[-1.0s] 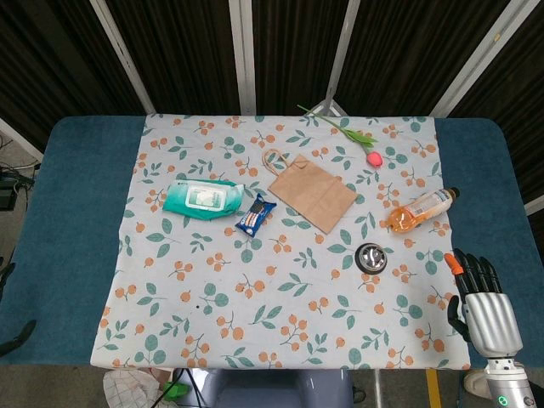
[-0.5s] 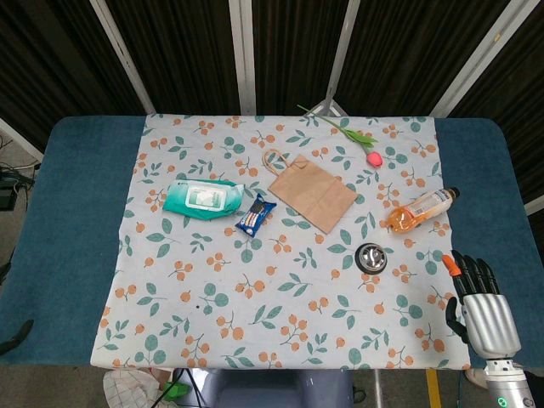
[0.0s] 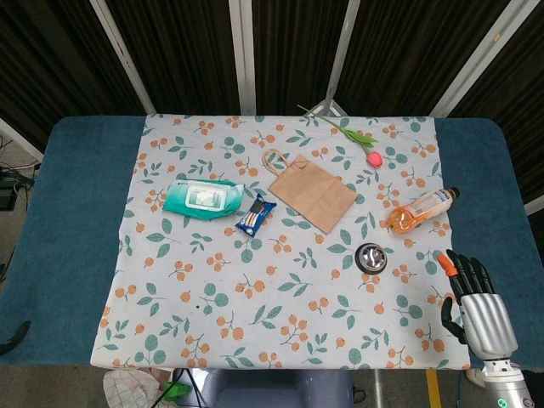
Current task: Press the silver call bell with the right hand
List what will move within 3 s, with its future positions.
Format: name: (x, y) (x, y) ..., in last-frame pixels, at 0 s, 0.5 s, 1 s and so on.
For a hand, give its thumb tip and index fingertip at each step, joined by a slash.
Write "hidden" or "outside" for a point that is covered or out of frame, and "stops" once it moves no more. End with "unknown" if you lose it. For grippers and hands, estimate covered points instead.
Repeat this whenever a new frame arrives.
left hand: (28, 323)/(3, 266) (28, 322)/(3, 265) (29, 320)/(5, 263) (33, 318)/(12, 261) (36, 317)/(16, 261) (35, 318)/(14, 262) (32, 320)/(11, 263)
right hand: (449, 299)/(440, 256) (404, 273)/(391, 228) (360, 254)/(347, 223) (357, 255)/(343, 225) (354, 259)/(340, 231) (356, 256)/(342, 226) (373, 245)/(360, 207)

